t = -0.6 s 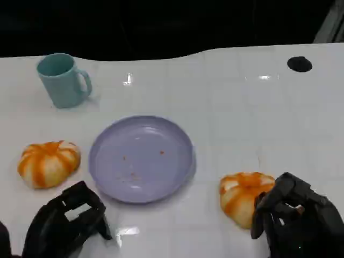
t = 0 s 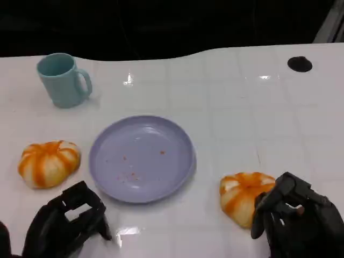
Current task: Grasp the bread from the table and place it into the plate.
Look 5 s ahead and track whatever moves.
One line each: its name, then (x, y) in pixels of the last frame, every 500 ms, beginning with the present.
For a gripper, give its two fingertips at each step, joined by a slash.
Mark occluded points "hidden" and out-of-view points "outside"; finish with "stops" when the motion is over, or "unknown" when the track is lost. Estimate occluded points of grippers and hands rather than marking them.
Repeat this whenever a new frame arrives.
orange striped bread roll: (250, 200) (250, 200) (250, 200) (250, 200) (250, 200) (250, 200) (250, 200) (248, 198) (243, 192) (231, 182) (208, 162)
right gripper: (260, 202)/(255, 237) (257, 211)/(247, 209) (255, 221)/(239, 181) (264, 233)/(235, 172) (261, 231)/(226, 170) (260, 230)/(223, 174) (265, 236)/(227, 184) (258, 229)/(225, 185) (243, 214)/(221, 182) (230, 204)/(214, 174) (207, 187)/(196, 154)

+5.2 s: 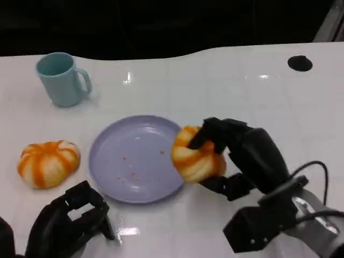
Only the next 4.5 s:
orange striped bread roll: (198, 155) (170, 146) (163, 154) (145, 171) (141, 174) stops
left gripper: (105, 210)/(113, 239) (105, 211)/(113, 240) (105, 211)/(113, 240) (106, 210)/(114, 240) (108, 208)/(117, 238) (112, 207)/(120, 238) (113, 207)/(121, 238) (112, 208)/(120, 239) (109, 210)/(117, 240) (106, 211)/(114, 241)
right gripper: (198, 181)/(189, 147) (173, 171)/(160, 138) (167, 176)/(150, 139) (164, 175)/(145, 129) (182, 181)/(161, 126) (214, 189)/(192, 146) (246, 208)/(231, 206) (259, 215)/(247, 234) (259, 212)/(248, 236) (260, 210)/(249, 238)

